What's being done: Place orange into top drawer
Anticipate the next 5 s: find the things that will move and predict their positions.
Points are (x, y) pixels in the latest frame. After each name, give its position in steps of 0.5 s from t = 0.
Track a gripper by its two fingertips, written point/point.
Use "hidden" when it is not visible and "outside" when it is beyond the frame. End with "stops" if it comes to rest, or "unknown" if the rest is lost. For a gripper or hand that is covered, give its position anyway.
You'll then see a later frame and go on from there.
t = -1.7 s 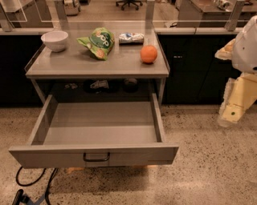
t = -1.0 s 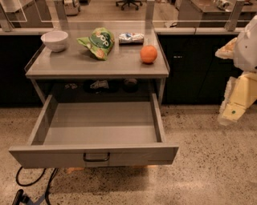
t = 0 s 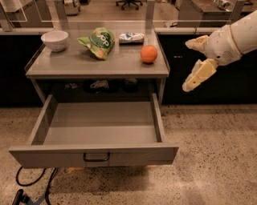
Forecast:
robot gripper: (186, 88)/(187, 44) (176, 80)/(187, 38) (171, 75)/(189, 37) (168, 65)/(195, 32) (154, 47)/(185, 16) (140, 39)/(171, 7) (145, 39)/(173, 6) (150, 39)/(176, 5) (144, 46)/(164, 13) (137, 54)/(150, 23) (137, 56)/(148, 26)

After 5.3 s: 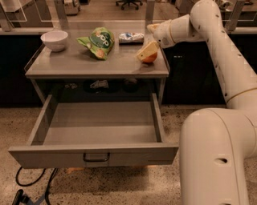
orange: (149, 54) (149, 54) (149, 54) (149, 54) (149, 54) (149, 54) (149, 54) (149, 52) (150, 52) (171, 37) (188, 24)
robot gripper: (138, 57)/(149, 27) (143, 61)/(156, 31) (144, 62)/(158, 32) (144, 66)/(157, 38) (144, 66)/(157, 38) (142, 61)/(156, 37) (141, 60)/(152, 42) (143, 57)/(149, 44) (144, 56)/(149, 45) (163, 42)/(171, 28) (178, 30)/(190, 12)

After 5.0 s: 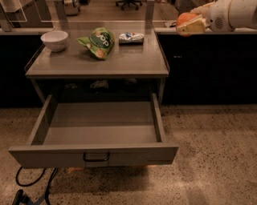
orange: (188, 24) (185, 30) (186, 44) (189, 57) (192, 70) (178, 82) (157, 97) (155, 97) (145, 98) (136, 97) (131, 96)
robot gripper: (178, 30)/(190, 12) (176, 36)/(188, 18) (178, 50)/(186, 31) (182, 64)/(190, 44) (185, 77)/(193, 57) (171, 89)/(179, 68) (151, 106)/(158, 83) (148, 106)/(156, 84) (139, 105)/(146, 86) (130, 104)/(138, 86) (124, 103)/(133, 86)

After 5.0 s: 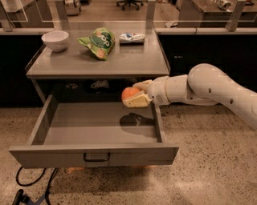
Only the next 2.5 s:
orange: (131, 96) (126, 109) (123, 117) (122, 120) stops
robot gripper: (124, 103)/(133, 86) (119, 116)/(128, 99) (117, 123)/(125, 107) (116, 127)/(124, 111) stops

